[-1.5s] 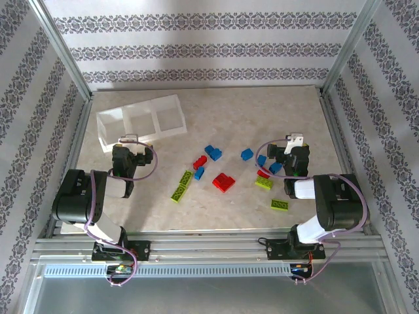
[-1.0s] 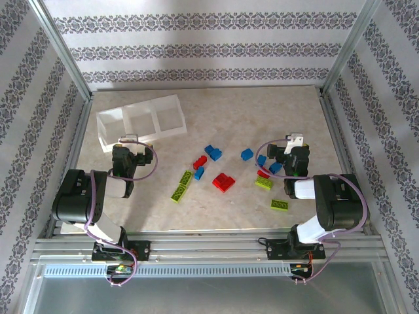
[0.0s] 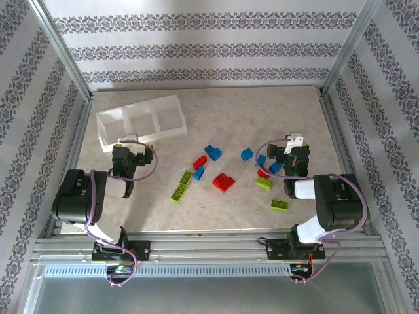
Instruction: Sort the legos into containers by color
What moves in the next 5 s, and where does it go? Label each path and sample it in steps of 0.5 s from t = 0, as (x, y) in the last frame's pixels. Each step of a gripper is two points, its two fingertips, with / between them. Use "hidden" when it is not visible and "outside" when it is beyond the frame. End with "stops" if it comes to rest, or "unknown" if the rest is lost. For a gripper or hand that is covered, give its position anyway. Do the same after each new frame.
white three-compartment tray: (141, 122) (141, 122) (141, 122) (141, 122) (146, 121) (167, 123) (183, 125) (192, 126) (201, 127) stops
robot's left gripper: (125, 144)/(147, 145) (119, 135)/(142, 135) (120, 123)/(141, 116) (117, 128)/(138, 120) (130, 132)/(139, 129) (151, 133)/(157, 131) (172, 137)/(179, 135) (185, 137)/(195, 135) (184, 135)/(199, 130) (173, 131)/(194, 126) (151, 148)/(173, 144)
robot's right gripper: (274, 142)/(297, 143) (277, 138)/(300, 141) (279, 135)/(303, 140) (284, 144)/(307, 153) (286, 150)/(308, 162) (285, 153)/(306, 165) (281, 156)/(301, 169) (276, 163)/(295, 176) (272, 167)/(288, 178) (270, 165)/(284, 175) (269, 165)/(280, 173)

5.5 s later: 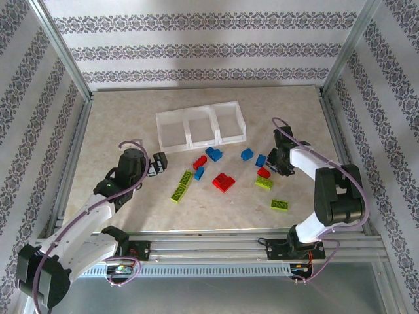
blue lego brick: (274, 166) hidden hidden hidden (225, 130) stops
robot's left gripper: (139, 161)/(161, 156) (136, 168)/(158, 162) (136, 169)/(157, 162) (136, 172)/(157, 165) (138, 174)/(160, 169) (151, 181)/(172, 181) (166, 190)/(183, 194) (169, 193)/(181, 197) (169, 193)/(176, 195) (171, 165)/(178, 165) (174, 135)/(181, 136)
robot's right gripper: (272, 165)/(277, 169) (254, 138)/(260, 140) (230, 124)/(236, 125) (225, 126)/(233, 127) (224, 126)/(235, 126) (226, 123)/(245, 125) (238, 142)/(260, 147) (247, 142)/(269, 151) (249, 143)/(271, 152) (249, 143)/(271, 153) (254, 148)/(276, 158)

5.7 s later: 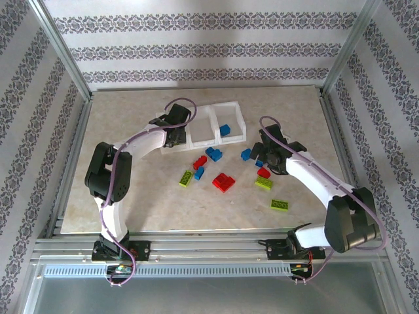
blue lego brick: (261, 160) (261, 160) (261, 160) (260, 160) (259, 159) (258, 157) (253, 151) hidden (234, 124) (233, 124) (230, 123)
robot's left gripper: (169, 136)/(178, 136) (164, 130)/(180, 129) (151, 141)/(174, 139) (144, 150)/(167, 147) (144, 156)/(167, 152) (144, 158)/(167, 153) (143, 159)/(166, 154) (142, 162)/(165, 157) (144, 163)/(166, 158) stops
robot's right gripper: (257, 154)/(278, 164) (255, 156)/(274, 165) (253, 154)/(269, 161) (255, 158)/(267, 163) (255, 159)/(266, 163) (257, 159)/(263, 161) (250, 150)/(256, 152) (238, 126)/(244, 127) (232, 114)/(240, 114) (232, 117)/(244, 117) (235, 118)/(254, 120)

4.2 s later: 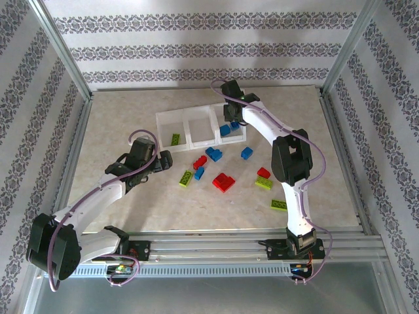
robot's left gripper: (144, 163)/(166, 158) (144, 163)/(167, 158) (147, 164)/(169, 159) (161, 173)/(183, 173) (173, 178)/(192, 181) (176, 180)/(189, 182) (177, 179)/(184, 180) (176, 176)/(182, 177) (174, 150)/(181, 151) (169, 133)/(175, 133) (170, 130)/(176, 130)
robot's right gripper: (232, 116)/(242, 116) (234, 118)/(247, 118) (236, 123)/(259, 125) (249, 137)/(272, 145) (262, 150)/(284, 160) (266, 150)/(288, 162) (266, 151)/(288, 162) (266, 150)/(289, 162) (267, 152)/(289, 164) (272, 154)/(294, 167) (272, 159)/(294, 173)

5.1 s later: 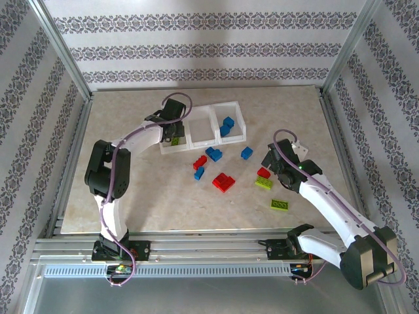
robot's left gripper: (170, 130)/(177, 130) (167, 133)/(179, 132) (165, 126)/(178, 125) (160, 134)/(178, 131) (153, 141)/(176, 136) (151, 142)/(173, 137) (150, 143)/(173, 139) (149, 143)/(172, 138) (149, 143)/(172, 138) (149, 144)/(172, 139) (147, 146)/(169, 141)
robot's right gripper: (272, 160)/(294, 173) (270, 161)/(291, 174) (270, 163)/(292, 176) (269, 166)/(290, 178) (253, 175)/(272, 183) (228, 179)/(246, 184) (226, 182)/(241, 186) (237, 183)/(248, 187) (227, 184)/(243, 188) (231, 187)/(239, 189) (214, 156)/(220, 157)

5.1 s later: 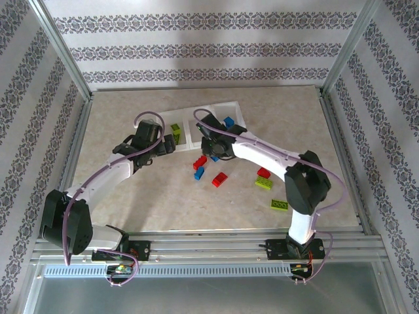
robot's left gripper: (146, 147)/(169, 142) (144, 151)/(167, 146) (145, 152)/(167, 146) (146, 152)/(169, 147) (147, 155)/(169, 150) stops
robot's right gripper: (208, 150)/(214, 150) (198, 134)/(203, 133) (196, 131)/(207, 130) (197, 126)/(209, 126) (224, 135)/(242, 138) (238, 145)/(256, 151) (240, 153)/(253, 157) (242, 154)/(249, 156) (238, 141)/(244, 142) (231, 128)/(238, 130) (225, 122)/(233, 123)

